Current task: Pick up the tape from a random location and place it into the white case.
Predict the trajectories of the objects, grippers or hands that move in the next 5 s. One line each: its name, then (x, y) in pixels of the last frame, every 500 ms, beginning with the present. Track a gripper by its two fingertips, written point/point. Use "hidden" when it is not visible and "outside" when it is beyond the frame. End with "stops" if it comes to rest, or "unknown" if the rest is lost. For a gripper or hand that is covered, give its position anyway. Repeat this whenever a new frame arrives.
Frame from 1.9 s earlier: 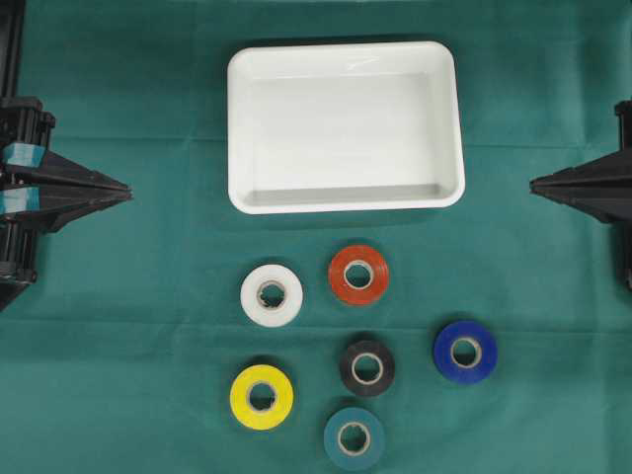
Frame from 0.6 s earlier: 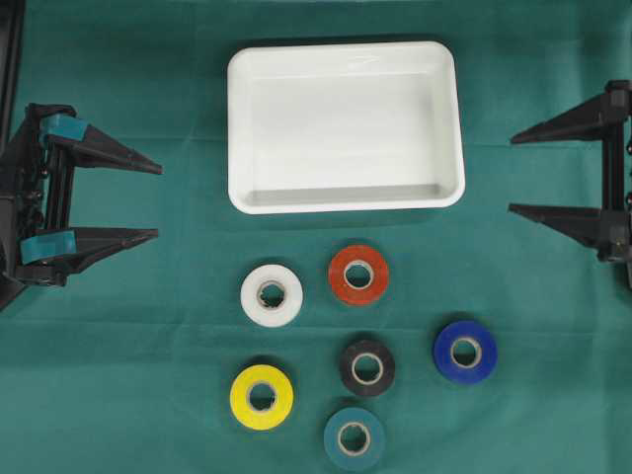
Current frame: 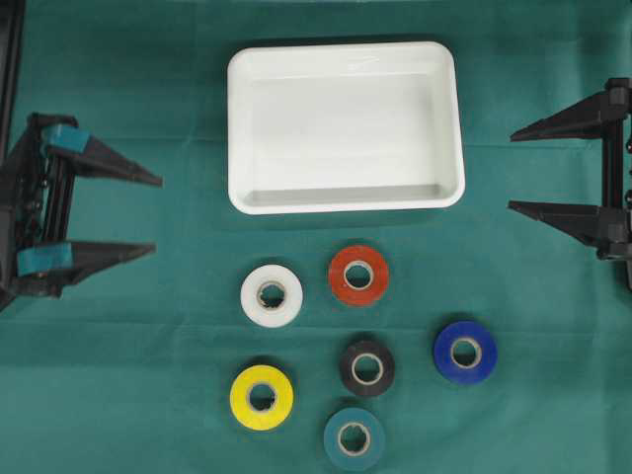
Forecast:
robot's left gripper: (164, 176)/(153, 262) (159, 240)/(131, 327) (187, 251)/(160, 337) (272, 290)/(245, 377) (344, 312)/(319, 401) (381, 322)/(354, 413) (386, 326)/(360, 414) (395, 339)/(370, 420) (375, 349)/(348, 428) (371, 348)/(345, 427) (383, 356)/(347, 432)

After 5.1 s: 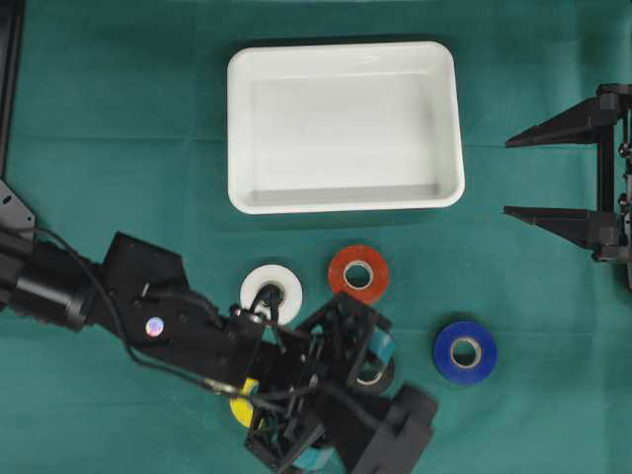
robot's left gripper: (387, 367)/(344, 438) (396, 405)/(331, 451) (405, 408)/(340, 455) (404, 408)/(340, 455) (402, 403)/(342, 446) (401, 399)/(344, 440) (400, 405)/(346, 443) (403, 410)/(350, 447) (406, 410)/(354, 447) (397, 413)/(362, 438) (381, 420)/(369, 428)
robot's right gripper: (509, 217)/(509, 137) (508, 218)/(508, 138) (507, 218)/(507, 138) (507, 219)/(507, 139) (500, 221)/(501, 142) (497, 223)/(498, 144) (498, 225)/(498, 147) (499, 228)/(499, 152) stops

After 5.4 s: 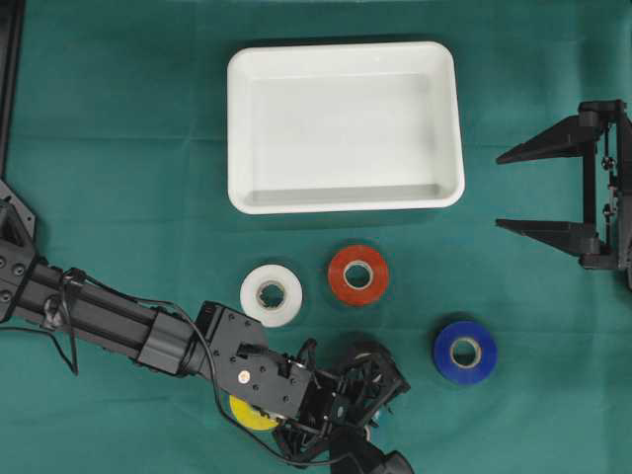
teal tape roll: (354, 438) (346, 439) (343, 453) (339, 458) (335, 463) (332, 463) (332, 463) (343, 427) (362, 334) (363, 221) (361, 175)
robot's left gripper: (378, 418)/(366, 427) (371, 424)/(359, 432) (372, 438)/(359, 447) (367, 442)/(352, 452) (365, 444)/(349, 455) (362, 442)/(346, 453) (362, 442)/(346, 453) (373, 409)/(358, 421) (387, 296)/(375, 310) (392, 182)/(383, 198) (376, 96)/(370, 112)
robot's right gripper: (500, 230)/(500, 154) (505, 228)/(505, 151) (506, 232)/(505, 155) (509, 235)/(507, 157) stops

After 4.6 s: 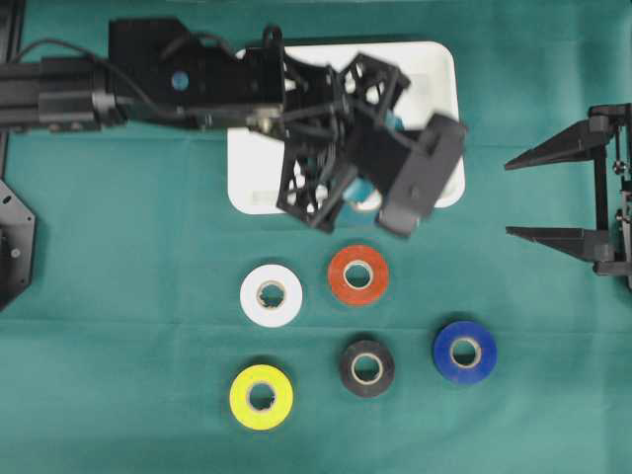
teal tape roll: (363, 195) (361, 169) (358, 143) (353, 141) (346, 144) (340, 145) (334, 140) (336, 143) (335, 148) stops
robot's left gripper: (389, 157)/(381, 173) (376, 97)/(369, 114) (375, 98)/(369, 114) (375, 98)/(369, 114) (365, 100)/(360, 116) (352, 113)/(348, 127) (344, 111)/(341, 125) (346, 111)/(343, 124) (357, 86)/(342, 144) (358, 93)/(343, 149) (351, 88)/(332, 150)

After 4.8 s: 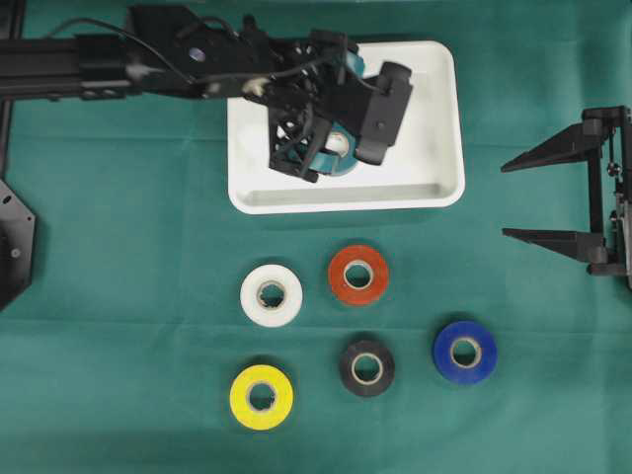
robot's left gripper: (358, 97)/(339, 157) (349, 79)/(330, 144) (349, 80)/(330, 144) (339, 118)/(316, 182) (336, 204)/(311, 269) (277, 188)/(261, 260) (179, 163)/(171, 241) (132, 178)/(126, 251) (128, 182)/(122, 252) stops
robot's right gripper: (507, 240)/(504, 163) (507, 239)/(504, 162) (507, 239)/(504, 162) (507, 239)/(504, 162) (506, 239)/(504, 161) (505, 235)/(503, 155) (506, 234)/(504, 154) (508, 240)/(506, 163) (512, 244)/(509, 169) (518, 269)/(508, 193) (494, 276)/(482, 198)

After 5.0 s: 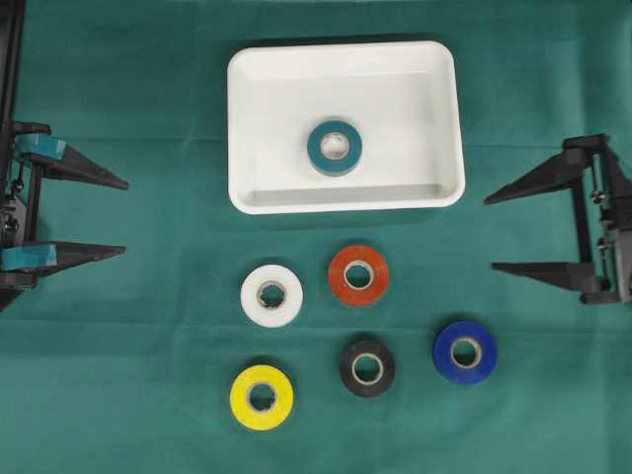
robot's right gripper: (497, 275)/(486, 197) (426, 284)/(415, 203) (386, 285)/(376, 204) (374, 275)/(369, 197) (385, 275)/(386, 202) (391, 283)/(391, 209) (390, 283)/(391, 209) (381, 287)/(382, 214) (369, 302)/(372, 235) (356, 314)/(359, 251) (353, 326)/(356, 264)

